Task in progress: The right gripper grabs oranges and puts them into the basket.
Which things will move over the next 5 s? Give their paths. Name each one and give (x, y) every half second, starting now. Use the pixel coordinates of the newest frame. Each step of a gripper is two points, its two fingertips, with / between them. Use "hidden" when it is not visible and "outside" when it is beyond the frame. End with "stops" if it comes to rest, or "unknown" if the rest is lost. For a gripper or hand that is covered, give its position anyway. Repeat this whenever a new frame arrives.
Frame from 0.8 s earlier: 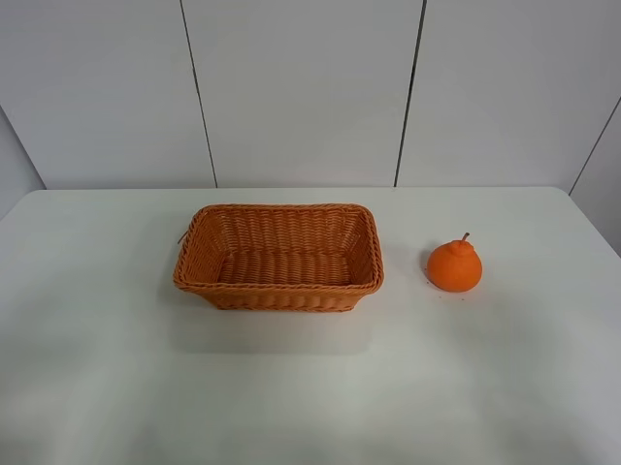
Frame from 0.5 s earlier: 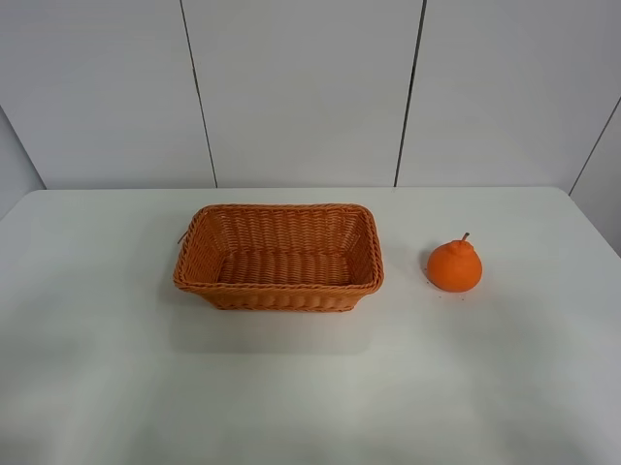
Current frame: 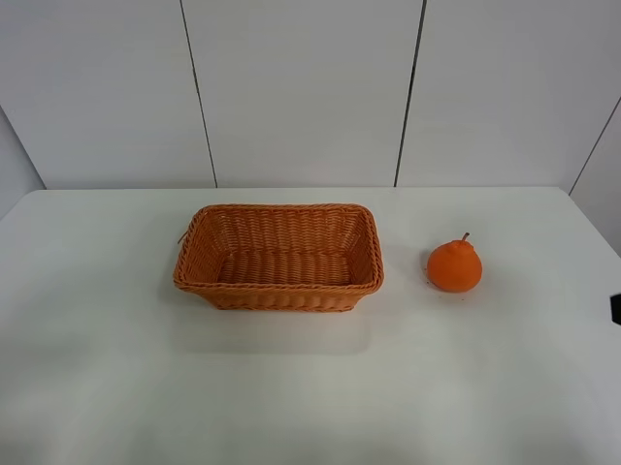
orange with stem: (454, 266) (454, 266) (454, 266) (454, 266) (454, 266) (458, 265) (471, 204) (435, 181) (364, 213) (293, 245) (272, 255)
black gripper: outside (483, 220)/(553, 218) (462, 222)/(526, 217) (441, 237)/(499, 232) (430, 264)/(485, 258) (441, 270)/(478, 261) (460, 207)/(484, 196) (420, 185)/(449, 173) (345, 219)/(381, 205) (269, 254)/(313, 238) (256, 219)/(309, 196)

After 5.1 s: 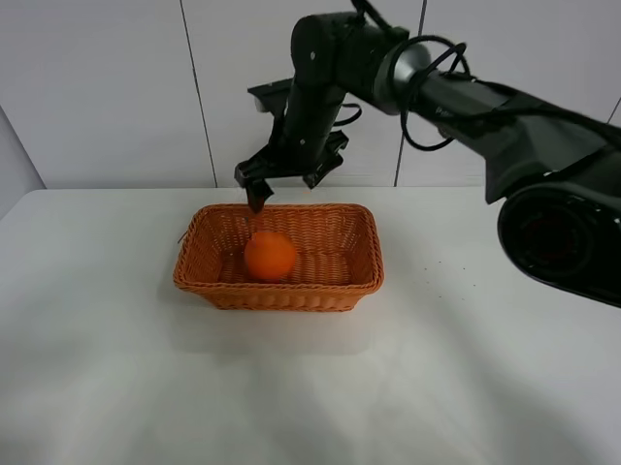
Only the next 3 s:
black gripper: (256, 211)/(310, 187) (353, 160)/(408, 148) (414, 153)/(471, 146) (462, 159)/(525, 154) (481, 174)/(550, 169) outside outside

